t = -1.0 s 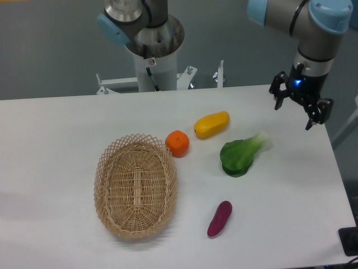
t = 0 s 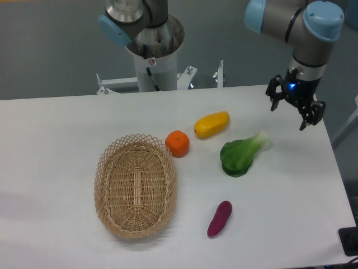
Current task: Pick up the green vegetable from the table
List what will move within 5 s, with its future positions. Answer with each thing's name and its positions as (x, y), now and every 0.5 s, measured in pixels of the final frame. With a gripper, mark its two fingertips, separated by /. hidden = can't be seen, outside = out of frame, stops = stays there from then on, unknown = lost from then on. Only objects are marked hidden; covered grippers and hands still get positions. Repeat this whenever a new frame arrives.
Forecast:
green bok choy: (242, 155) (242, 155) (242, 155) (242, 155) (242, 155) (242, 155) (245, 157) (251, 161) (253, 171) (254, 179) (260, 179)
gripper: (301, 128)/(274, 111) (290, 135)/(267, 117) (284, 135)/(262, 117) (277, 143)/(254, 127) (272, 146)/(251, 130) (267, 144)/(255, 135) (267, 144)/(259, 138) (278, 144)/(270, 139) (275, 155)/(265, 150) (276, 159)/(264, 155) (283, 155)/(271, 151)

